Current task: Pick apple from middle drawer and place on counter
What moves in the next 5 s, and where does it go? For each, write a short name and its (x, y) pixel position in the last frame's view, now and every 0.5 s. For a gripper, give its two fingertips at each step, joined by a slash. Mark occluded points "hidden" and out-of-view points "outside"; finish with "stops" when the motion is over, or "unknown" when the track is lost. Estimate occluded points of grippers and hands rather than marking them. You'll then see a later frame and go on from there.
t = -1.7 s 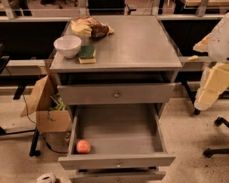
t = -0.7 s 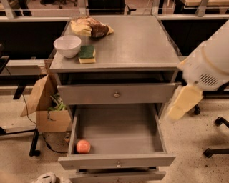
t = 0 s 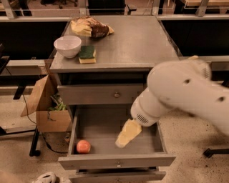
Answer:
robot gripper with yellow fingers: (119, 145)/(138, 106) (117, 143)/(137, 107) (114, 138)/(134, 107) (96, 140)/(114, 113) (83, 148)/(100, 125) (83, 147)/(99, 125) (82, 145)/(98, 126) (81, 146)/(96, 128) (79, 149)/(94, 133) (78, 151)/(92, 135) (77, 152)/(89, 138)

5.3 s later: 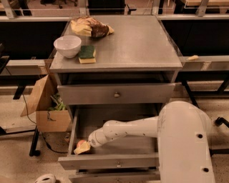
red apple: (83, 147) (83, 147) (83, 147) (89, 137) (98, 124) (102, 104) (101, 81) (102, 58) (114, 41) (123, 42) (125, 45)
robot gripper with yellow fingers: (76, 153)/(86, 140) (76, 151)/(83, 142) (77, 150)/(82, 143) (82, 142)/(88, 133) (91, 129)/(97, 120) (94, 110)/(101, 101) (92, 88)/(99, 77) (93, 65)/(101, 55) (103, 45)/(115, 39) (113, 45)/(123, 39) (116, 46)/(126, 42)

